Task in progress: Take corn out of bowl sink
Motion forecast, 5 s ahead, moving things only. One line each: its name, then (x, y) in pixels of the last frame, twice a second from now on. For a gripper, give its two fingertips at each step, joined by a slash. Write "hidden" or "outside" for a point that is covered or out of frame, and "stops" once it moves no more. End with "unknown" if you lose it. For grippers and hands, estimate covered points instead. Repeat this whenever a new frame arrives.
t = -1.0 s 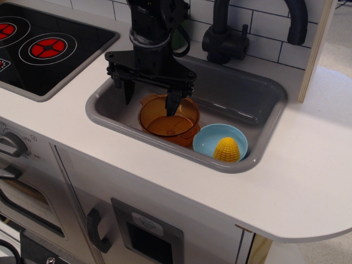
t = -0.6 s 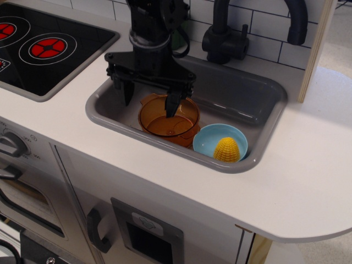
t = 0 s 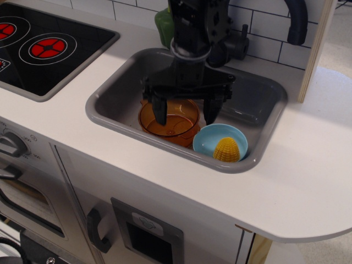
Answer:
yellow toy corn: (227, 151) (227, 151) (227, 151) (227, 151) (227, 151) (227, 151) (227, 152) (231, 143) (235, 115) (196, 83) (177, 81)
black robot gripper: (162, 125)/(209, 124) (178, 138)/(219, 125) (194, 144)/(233, 129) (202, 147)/(240, 134) (211, 151)/(248, 139) (212, 155)/(241, 146) (214, 158)/(238, 151) (220, 146)/(244, 139) (223, 118)/(248, 110) (184, 86)/(208, 78) (166, 84)/(188, 78)

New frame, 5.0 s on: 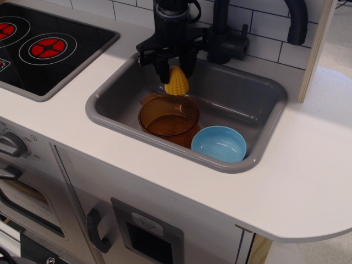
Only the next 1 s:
yellow toy corn: (177, 81) (158, 80) (152, 83)
black robot gripper: (166, 84)/(188, 78) (148, 82)/(169, 76) (141, 85)/(162, 79)

